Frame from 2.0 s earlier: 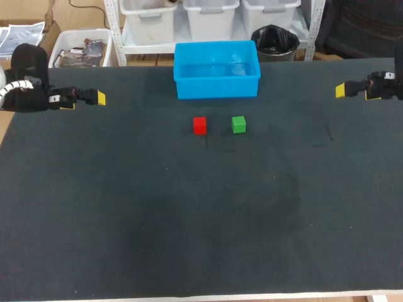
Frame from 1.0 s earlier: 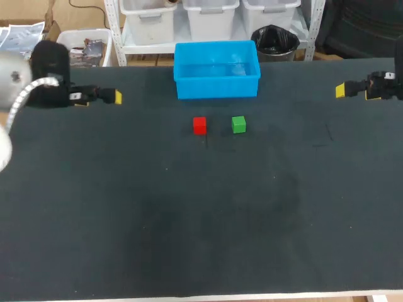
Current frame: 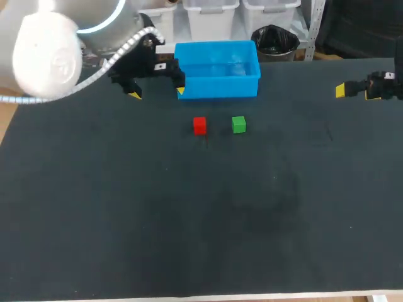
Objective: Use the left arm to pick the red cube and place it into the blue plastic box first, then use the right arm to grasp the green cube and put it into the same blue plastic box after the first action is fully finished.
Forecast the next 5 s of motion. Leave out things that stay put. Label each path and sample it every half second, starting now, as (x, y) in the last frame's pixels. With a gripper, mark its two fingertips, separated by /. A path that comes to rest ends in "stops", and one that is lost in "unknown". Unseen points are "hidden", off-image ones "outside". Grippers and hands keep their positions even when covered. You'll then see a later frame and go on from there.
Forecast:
robot's left gripper: (139, 95)/(177, 91) (138, 91)/(179, 92) (156, 89)/(197, 88) (170, 94)/(208, 92) (172, 93)/(210, 92) (172, 95)/(210, 93) (173, 108)/(210, 106) (177, 118)/(212, 117) (177, 122)/(211, 121) (178, 129)/(211, 128) (177, 131)/(211, 129)

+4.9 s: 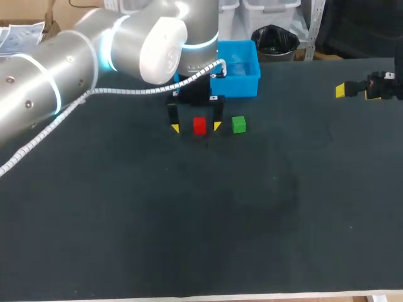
red cube: (200, 126) (199, 124) (198, 111) (195, 83) (192, 65) (195, 56) (197, 48) (194, 50) (192, 53) (192, 56) (197, 65)
robot's left gripper: (177, 130)/(211, 129) (188, 132)/(204, 131) (194, 113)/(206, 113) (189, 81)/(202, 80) (184, 72)/(197, 70) (187, 62)/(199, 60) (191, 54)/(202, 51) (189, 56)/(199, 53) stops

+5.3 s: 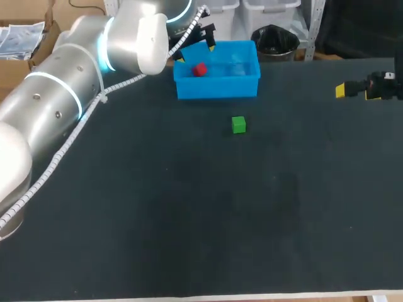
robot's left gripper: (183, 59)/(207, 50) (179, 49)/(211, 40) (174, 52)/(208, 44) (179, 48)/(213, 42) (174, 39)/(204, 37) (168, 38)/(195, 47) (165, 43)/(191, 52) (159, 37)/(178, 56) (156, 41)/(165, 64) (149, 56)/(154, 79) (148, 56)/(154, 80)

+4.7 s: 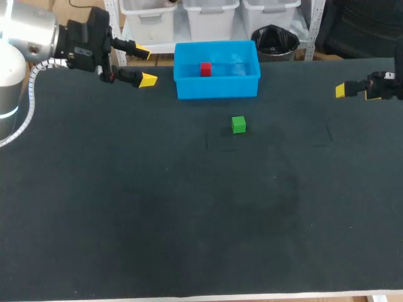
robot's right gripper: (340, 93)/(368, 95) (320, 94)/(348, 95) (274, 82)/(306, 79) (262, 77)/(295, 72) (262, 77)/(295, 72) (252, 77)/(288, 73) (239, 74)/(274, 71) (235, 73)/(272, 71) (229, 78)/(266, 76) (228, 78)/(265, 76) (226, 91)/(262, 90)

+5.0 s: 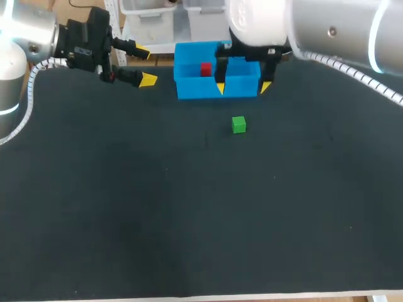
green cube: (239, 125) (239, 125) (239, 125) (239, 125) (239, 125) (239, 125) (239, 125) (239, 125) (239, 125) (239, 123) (242, 113)
robot's right gripper: (226, 91)/(262, 90) (224, 104)/(259, 100) (222, 107)/(257, 103) (224, 110)/(259, 106) (226, 118)/(260, 113) (224, 122)/(259, 118) (226, 125)/(261, 121) (227, 126)/(261, 122) (225, 128)/(258, 123) (234, 128)/(249, 126) (239, 116)/(250, 114)

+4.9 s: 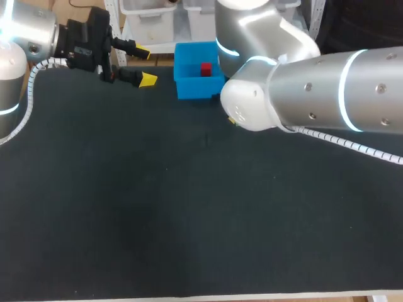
green cube: (242, 118) (242, 94) (243, 71) (247, 57) (247, 47) (244, 42) (242, 37) (242, 39) (242, 42) (235, 57) (228, 70)
robot's right gripper: (238, 120)/(250, 119) (239, 93)/(252, 92) (238, 73)/(251, 72) (242, 57)/(254, 56) (241, 46)/(252, 46) (236, 41)/(247, 41) (235, 36)/(245, 37) (237, 37)/(246, 37) (236, 42)/(245, 42) (237, 45)/(248, 45) (230, 34)/(256, 36)

